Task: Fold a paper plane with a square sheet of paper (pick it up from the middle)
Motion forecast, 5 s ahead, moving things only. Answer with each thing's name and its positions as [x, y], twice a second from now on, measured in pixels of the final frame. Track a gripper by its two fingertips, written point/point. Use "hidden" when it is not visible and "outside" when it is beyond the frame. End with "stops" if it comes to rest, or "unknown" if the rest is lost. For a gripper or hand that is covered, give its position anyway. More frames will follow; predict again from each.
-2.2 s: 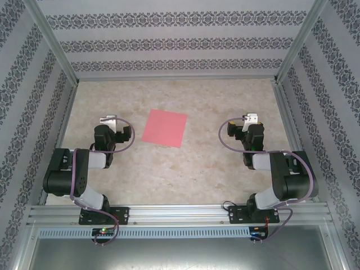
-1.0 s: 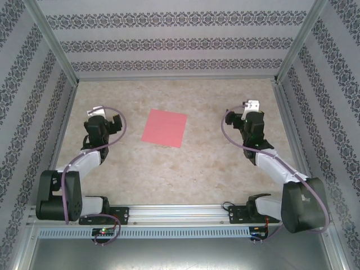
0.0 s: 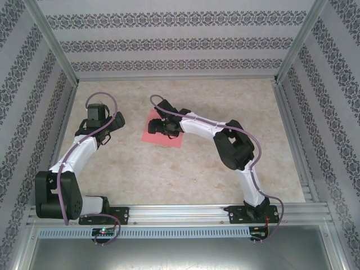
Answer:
pink sheet of paper: [165, 128] [168, 131] [195, 151] [195, 151] [195, 151] [186, 147] [164, 135] [162, 139] [165, 143] stops
robot's left gripper: [100, 126]/[119, 118] [99, 126]/[117, 118] [101, 128]/[119, 118] [105, 127]/[122, 118] [107, 130]/[124, 120] [109, 131]/[125, 121] [128, 138]/[140, 127] [146, 140]/[153, 131] [155, 140]/[157, 139] [161, 141]/[162, 141] [161, 141]/[161, 141]
robot's right gripper: [153, 130]/[168, 132] [158, 139]/[173, 140] [187, 163]/[204, 160] [185, 142]/[204, 147] [187, 147]/[203, 152] [188, 147]/[199, 150] [160, 131]/[163, 132] [163, 139]/[167, 141] [167, 142]/[172, 144] stops

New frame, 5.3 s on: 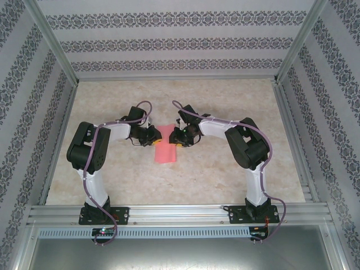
robot's left gripper: [160, 141]/[162, 139] [147, 128]/[153, 123] [145, 134]/[150, 130] [149, 138]/[153, 135] [160, 141]/[161, 141] [160, 143]/[161, 143] stops
robot's right gripper: [171, 143]/[176, 145] [171, 143]/[176, 145] [170, 144]/[176, 146] [169, 144]/[176, 146] [169, 144]/[176, 146] [169, 144]/[176, 146] [169, 134]/[175, 135] [167, 142]/[167, 142] [171, 144]/[171, 144] [170, 136]/[170, 136] [170, 138]/[170, 138]

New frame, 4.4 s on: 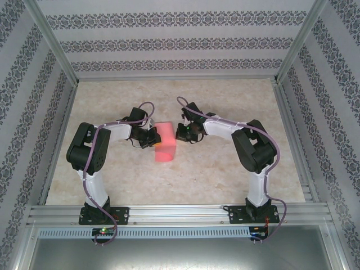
robot's right gripper: [178, 139]/[178, 139] [168, 139]/[168, 139] [181, 130]/[181, 130] [168, 131]/[168, 131] [183, 121]/[183, 121] [167, 144]/[167, 144] [168, 149]/[168, 149] [172, 153]/[172, 153] [170, 150]/[170, 150] [171, 159]/[171, 159] [181, 156]/[181, 156]

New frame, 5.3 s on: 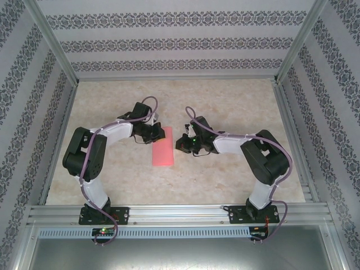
robot's left gripper: [165, 138]/[165, 138] [172, 142]/[172, 141] [171, 141]/[171, 141] [171, 141]/[171, 141] [172, 140]/[172, 140] [174, 144]/[175, 143] [174, 143]/[174, 143] [171, 140]/[172, 140] [164, 130]/[164, 129] [161, 125]/[161, 125] [162, 135]/[162, 135]
robot's right gripper: [176, 148]/[176, 148] [170, 148]/[170, 148] [170, 149]/[170, 149] [172, 162]/[172, 162] [174, 162]/[174, 162] [173, 157]/[173, 157] [173, 156]/[173, 156] [174, 157]/[174, 157] [174, 157]/[174, 157] [174, 159]/[174, 159] [165, 141]/[165, 141]

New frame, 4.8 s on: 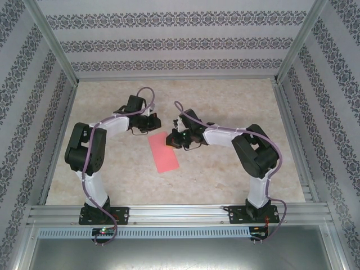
robot's left gripper: [161, 126]/[161, 126] [159, 141]/[160, 141] [157, 143]/[158, 143] [157, 143]/[157, 143] [157, 141]/[157, 141] [151, 134]/[159, 131] [140, 144]/[155, 137] [136, 156]/[152, 148] [141, 163]/[155, 153] [151, 171]/[161, 164] [153, 171]/[162, 164]
robot's right gripper: [166, 145]/[166, 145] [165, 138]/[165, 138] [165, 136]/[165, 136] [162, 130]/[162, 130] [167, 127]/[167, 127] [167, 139]/[168, 139] [174, 153]/[175, 154] [164, 153]/[168, 155] [167, 143]/[170, 144] [169, 139]/[171, 140] [168, 139]/[171, 140]

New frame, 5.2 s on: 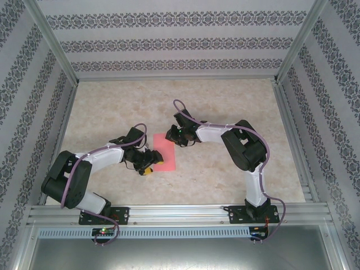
robot's left gripper: [153, 171]/[162, 164] [154, 171]/[162, 165] [155, 168]/[162, 162] [154, 166]/[163, 159] [155, 161]/[165, 155] [157, 156]/[164, 152] [158, 158]/[162, 157] [157, 161]/[161, 159] [157, 163]/[161, 161] [156, 167]/[158, 165] [156, 164]/[157, 164]
robot's right gripper: [168, 139]/[171, 140] [168, 139]/[171, 140] [168, 139]/[171, 140] [168, 139]/[171, 140] [168, 139]/[171, 140] [167, 139]/[169, 140] [169, 142]/[170, 143] [169, 156]/[169, 156] [168, 152]/[168, 152] stops

